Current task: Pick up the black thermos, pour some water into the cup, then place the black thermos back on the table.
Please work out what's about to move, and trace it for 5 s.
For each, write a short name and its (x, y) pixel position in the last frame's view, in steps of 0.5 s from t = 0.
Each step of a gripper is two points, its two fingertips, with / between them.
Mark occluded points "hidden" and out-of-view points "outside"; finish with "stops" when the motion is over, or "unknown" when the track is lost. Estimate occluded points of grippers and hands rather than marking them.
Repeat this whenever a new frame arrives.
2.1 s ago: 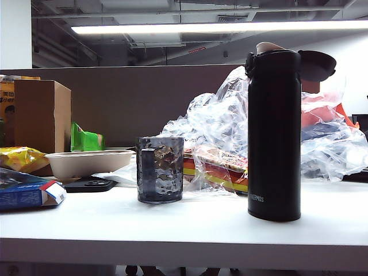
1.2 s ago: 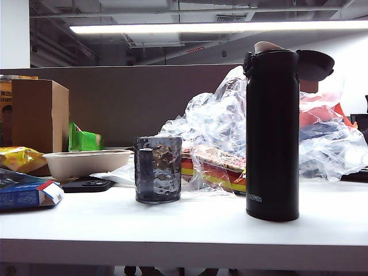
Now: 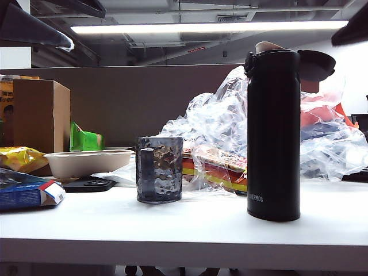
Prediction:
black thermos: (277, 131) (277, 131) (277, 131) (277, 131) (277, 131) (281, 132) (227, 51) (215, 96) (216, 103) (216, 101) (212, 91)
robot's left gripper: (71, 41)/(103, 11) (72, 37)/(105, 7) (72, 38)/(105, 8) (72, 39)/(105, 9) (71, 41)/(104, 11) (70, 45)/(103, 16) (70, 27)/outside (90, 75)/(127, 56) (87, 82)/(123, 66) (85, 83)/(122, 67) (82, 88)/(119, 73)
robot's right gripper: (331, 40)/outside (326, 86)/(365, 103) (286, 103)/(327, 117) (260, 118)/(305, 124) (235, 123)/(278, 128) (249, 134)/(283, 136) (202, 52)/(230, 52) (199, 119)/(216, 102) (212, 127)/(219, 104) (208, 124)/(209, 97) (211, 109)/(208, 80)

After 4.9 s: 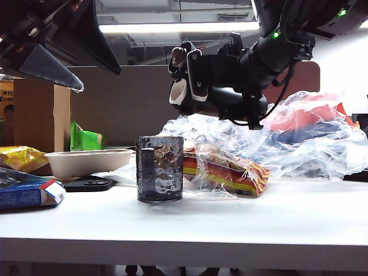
black thermos: (213, 94) (205, 78) (201, 78) (198, 79) (200, 78) (213, 71) (247, 61) (291, 110) (285, 131) stops
robot's left gripper: (82, 87)/(119, 72) (79, 91)/(116, 78) (77, 96)/(113, 83) (77, 96)/(113, 83) (77, 96)/(113, 83) (77, 96)/(113, 83) (77, 89)/(113, 75) stops
robot's right gripper: (212, 115)/(209, 86) (206, 98)/(204, 69) (206, 99)/(200, 69) (207, 98)/(200, 69) (206, 98)/(200, 69) (193, 91)/(213, 77) (230, 68)/(259, 69) (257, 113)/(290, 113) (253, 134)/(286, 135) (250, 134)/(290, 134) (272, 114)/(318, 119)

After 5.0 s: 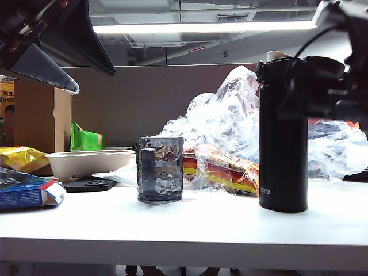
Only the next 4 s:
robot's left gripper: (77, 89)/(113, 74) outside outside (24, 107)/(25, 106) (24, 129)/(24, 129) (21, 128)/(22, 128) outside outside outside
robot's right gripper: (273, 111)/(319, 116) (339, 25)/(341, 26) outside outside (364, 122)/(366, 124) (366, 123)/outside outside outside outside

